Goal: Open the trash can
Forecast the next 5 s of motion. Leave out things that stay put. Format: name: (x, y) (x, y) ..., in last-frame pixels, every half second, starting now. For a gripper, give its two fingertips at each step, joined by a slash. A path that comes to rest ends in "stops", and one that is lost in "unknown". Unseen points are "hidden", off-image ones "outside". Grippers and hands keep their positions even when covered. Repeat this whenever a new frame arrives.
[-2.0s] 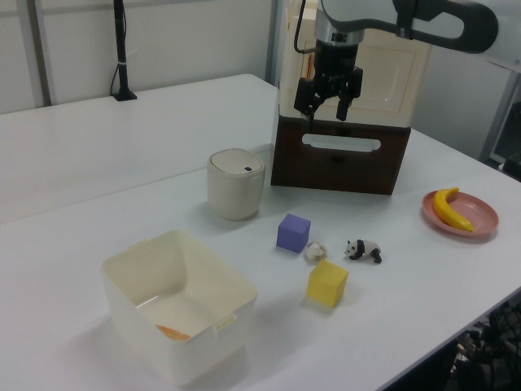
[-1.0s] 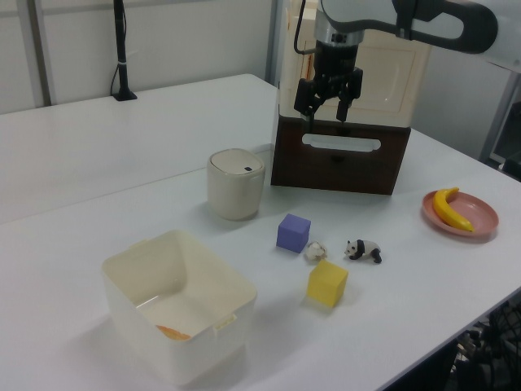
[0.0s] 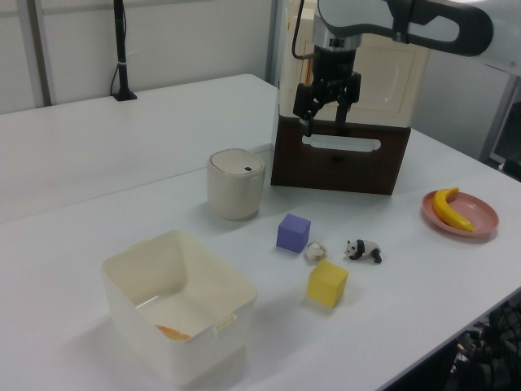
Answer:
gripper: (339, 124)/(307, 135) (339, 125)/(307, 135) (339, 125)/(307, 135) (329, 133)/(312, 138) (318, 133)/(318, 133) (292, 128)/(292, 128) (282, 137)/(282, 137) (281, 148)/(281, 148) (269, 153)/(269, 153) (258, 155)/(258, 155) (243, 163)/(243, 163)

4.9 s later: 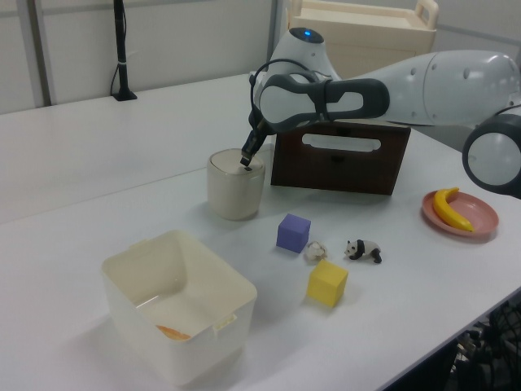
cream trash can lid: (236, 161) (236, 161) (236, 162) (236, 162) (236, 161) (235, 154) (231, 143) (227, 136) stops
gripper: (246, 163)/(246, 163) (243, 161)/(243, 161) (243, 165)/(243, 165) (243, 166)/(242, 166) (242, 165)/(242, 165) (237, 152)/(237, 152) (239, 126)/(239, 127) (272, 111)/(272, 111) (304, 113)/(304, 113) (329, 123)/(329, 123) (344, 114)/(337, 115)

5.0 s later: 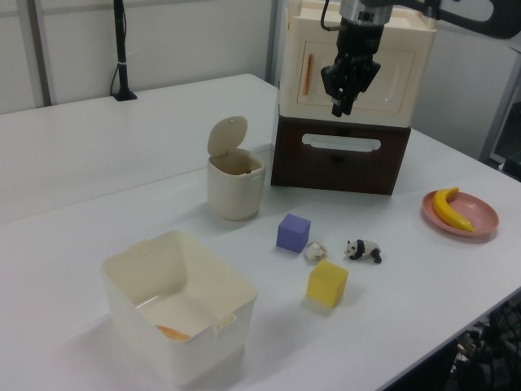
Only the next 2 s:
gripper: (344, 114)/(338, 115) (364, 102)/(335, 111) (370, 99)/(338, 108) stops

